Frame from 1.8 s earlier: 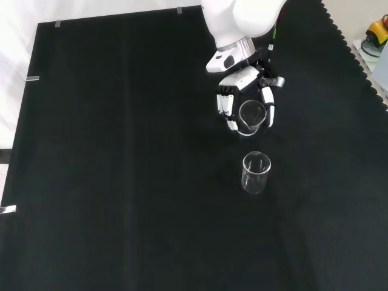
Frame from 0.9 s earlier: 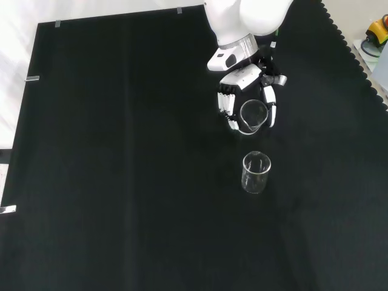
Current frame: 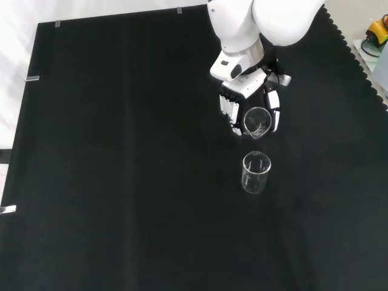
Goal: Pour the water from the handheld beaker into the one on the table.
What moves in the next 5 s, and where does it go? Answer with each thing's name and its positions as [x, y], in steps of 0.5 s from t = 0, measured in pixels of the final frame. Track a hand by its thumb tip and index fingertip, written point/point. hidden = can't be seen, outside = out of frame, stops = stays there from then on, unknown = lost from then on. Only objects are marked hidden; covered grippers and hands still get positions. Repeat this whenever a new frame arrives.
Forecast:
clear glass beaker: [256, 122] [258, 126] [259, 129] [260, 132] [261, 135] stops
white and black robot hand: [273, 131]/[241, 135] [275, 134]/[241, 138] [276, 136]/[242, 141] [277, 138]/[244, 143] [277, 140]/[244, 145] [278, 142]/[244, 147] [278, 141]/[244, 147] [277, 141]/[243, 146] stops

